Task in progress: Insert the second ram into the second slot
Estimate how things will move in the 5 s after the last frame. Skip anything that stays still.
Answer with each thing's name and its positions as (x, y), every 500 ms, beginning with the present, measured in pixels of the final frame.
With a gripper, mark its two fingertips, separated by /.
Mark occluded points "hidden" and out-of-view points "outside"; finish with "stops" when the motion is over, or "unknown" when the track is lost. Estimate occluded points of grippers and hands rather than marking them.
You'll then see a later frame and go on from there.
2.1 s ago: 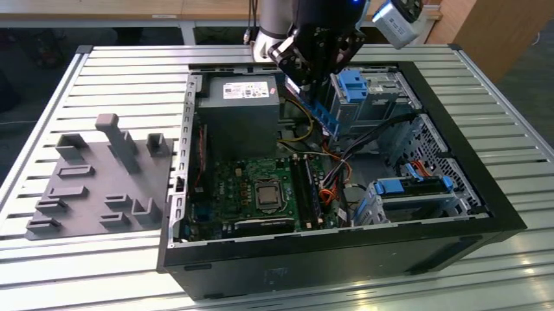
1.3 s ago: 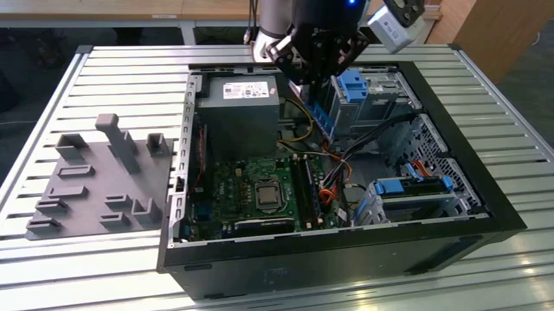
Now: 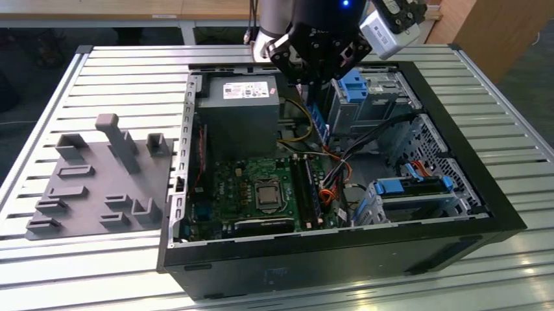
blue RAM stick: (311, 105) (311, 107) (311, 108) (311, 108) (311, 109) (311, 113) (311, 117) (311, 122) (310, 126) (309, 130) (309, 132)
gripper: (313, 101)/(311, 101) (313, 102)/(311, 102) (313, 103)/(310, 103) (312, 104)/(310, 104) (312, 104)/(310, 105) (313, 106)/(310, 106) (312, 110)/(310, 110) (312, 114)/(310, 114) (311, 119)/(309, 119) (310, 122)/(308, 122) (310, 125)/(308, 125)

